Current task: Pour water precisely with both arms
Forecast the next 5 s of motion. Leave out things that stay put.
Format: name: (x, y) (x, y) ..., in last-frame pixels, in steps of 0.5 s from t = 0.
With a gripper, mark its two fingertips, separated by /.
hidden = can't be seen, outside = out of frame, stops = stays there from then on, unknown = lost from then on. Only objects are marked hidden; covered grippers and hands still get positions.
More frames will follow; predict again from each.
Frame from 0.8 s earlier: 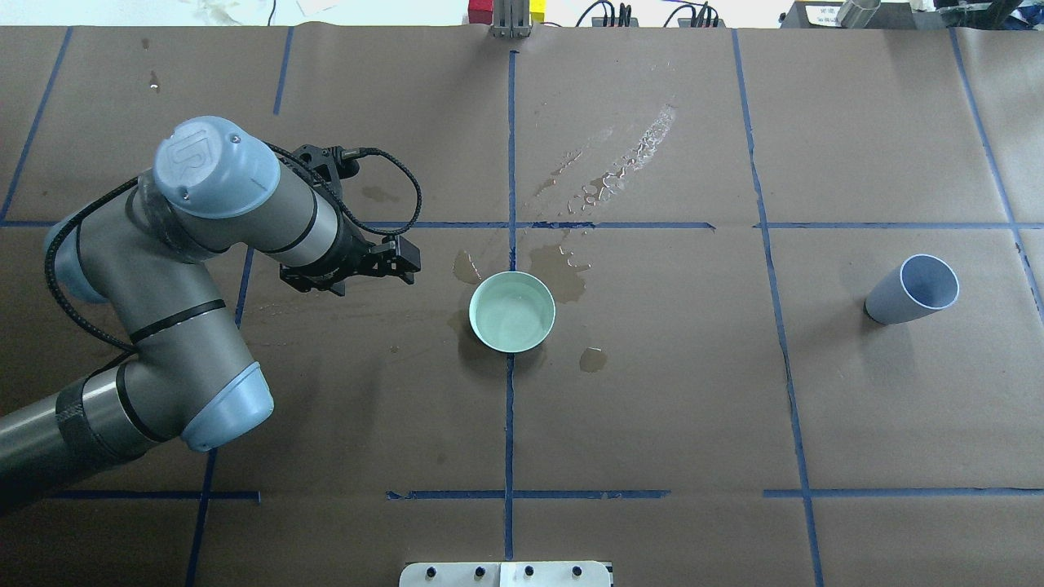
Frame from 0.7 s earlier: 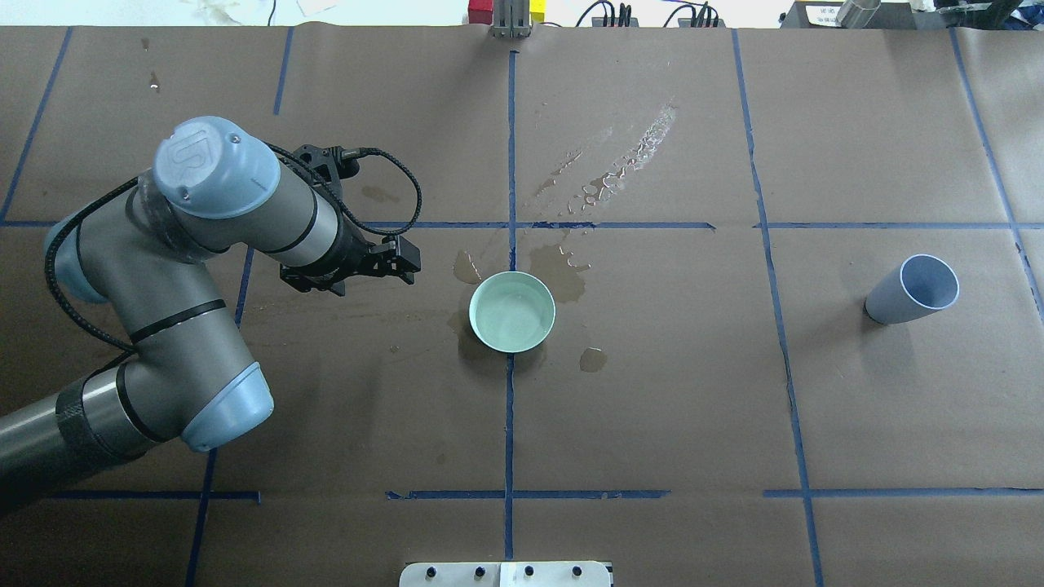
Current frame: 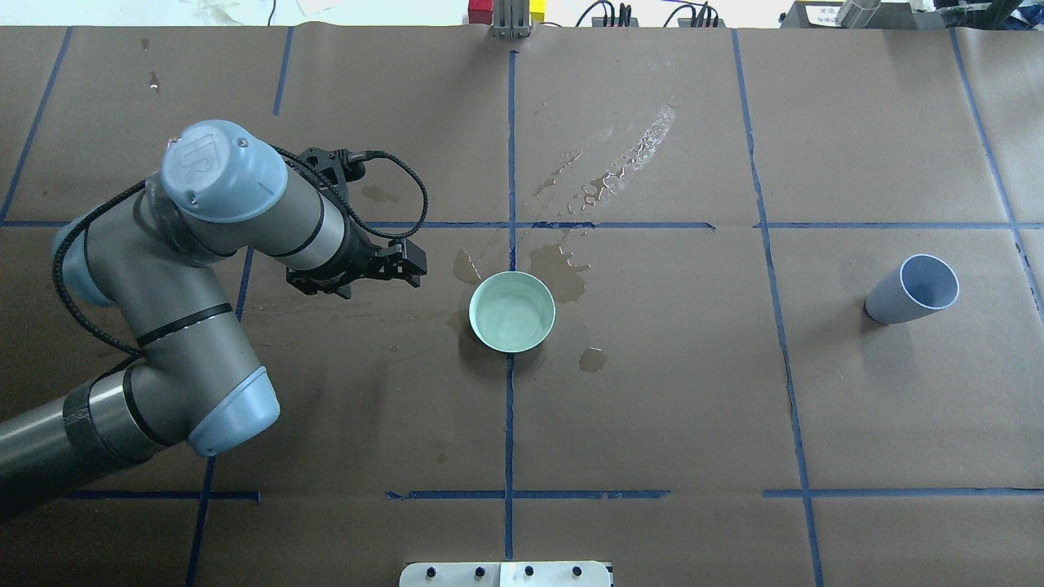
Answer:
mint green bowl: (512, 311) (512, 311) (512, 311) (512, 311) (516, 309) (512, 294) (479, 282) (362, 255) (207, 250) (73, 257) (36, 267)
robot's left gripper: (353, 293)/(416, 282) (403, 319)/(464, 306) (448, 328)/(506, 309) (466, 327)/(499, 314) (480, 322)/(482, 322) (473, 310)/(475, 309) (412, 286)/(413, 285) (291, 259)/(293, 258) (131, 258)/(133, 258) (16, 265)/(17, 265) outside/(0, 275)

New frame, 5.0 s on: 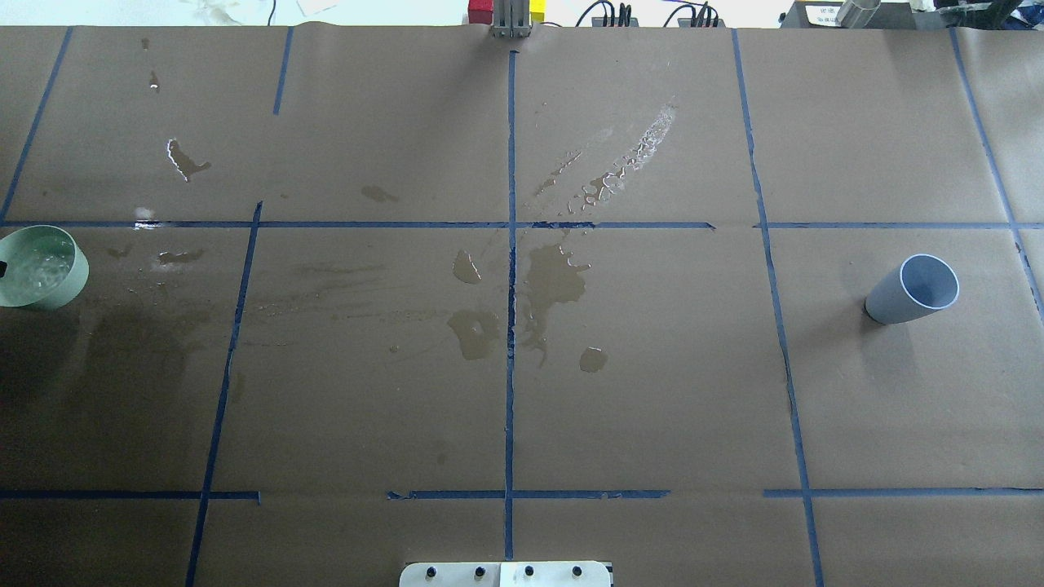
mint green bowl: (34, 267) (42, 267) (70, 266) (94, 275) (111, 282) stops
robot's left gripper: outside/(0, 275) (8, 269)/(9, 268) (41, 275)/(42, 275) (67, 287)/(70, 286) (52, 287)/(86, 282) (31, 278)/(80, 275) outside outside outside outside outside

